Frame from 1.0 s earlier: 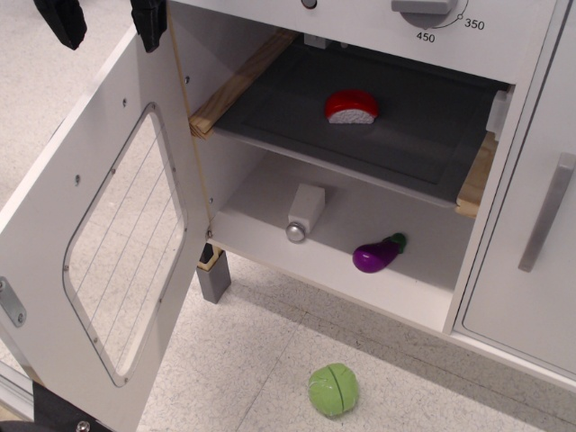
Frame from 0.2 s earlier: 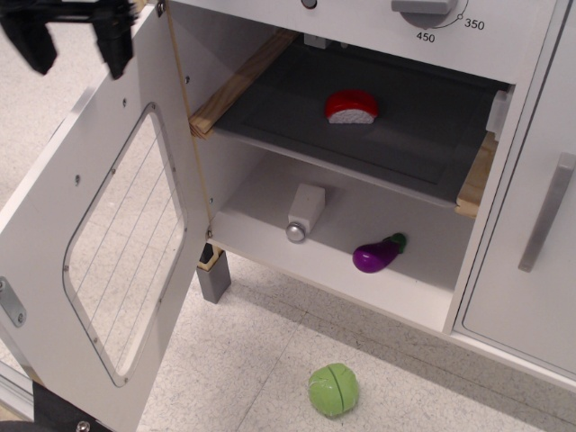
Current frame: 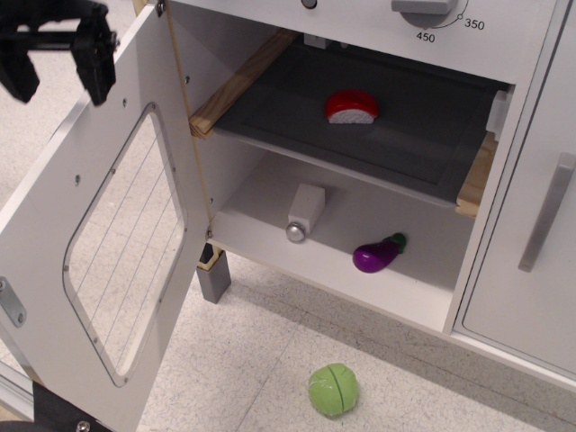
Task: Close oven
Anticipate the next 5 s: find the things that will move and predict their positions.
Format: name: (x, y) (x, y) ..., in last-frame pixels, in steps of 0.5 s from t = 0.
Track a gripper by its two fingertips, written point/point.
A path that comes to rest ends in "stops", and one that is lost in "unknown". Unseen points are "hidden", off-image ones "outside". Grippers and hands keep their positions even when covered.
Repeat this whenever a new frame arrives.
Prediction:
white oven door with window: (110, 243) (110, 243) (122, 252) (199, 250) (274, 224) (275, 223) (276, 222) (278, 221) (285, 215) (309, 188) (326, 163)
black robot gripper: (24, 101)/(99, 104) (22, 159)/(102, 163) (46, 175)/(144, 172) (160, 168)/(243, 144) (255, 150)/(317, 120) (206, 177)/(281, 162) (157, 204)/(246, 204) (176, 267)/(249, 292) (248, 235)/(318, 258) (297, 203)/(366, 216) (346, 185)/(413, 193)

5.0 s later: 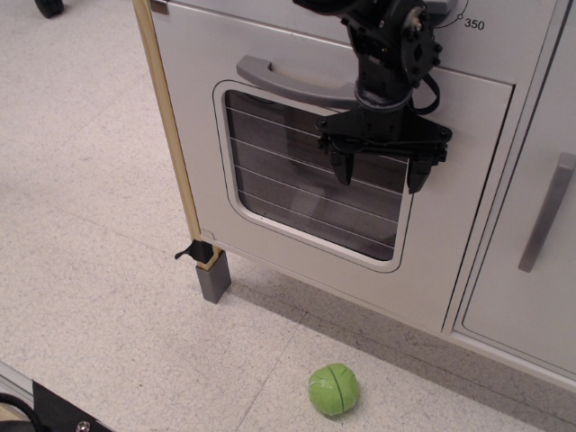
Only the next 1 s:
black robot gripper: (346, 185)/(413, 193) (346, 184)/(413, 191) (308, 188)/(374, 197)

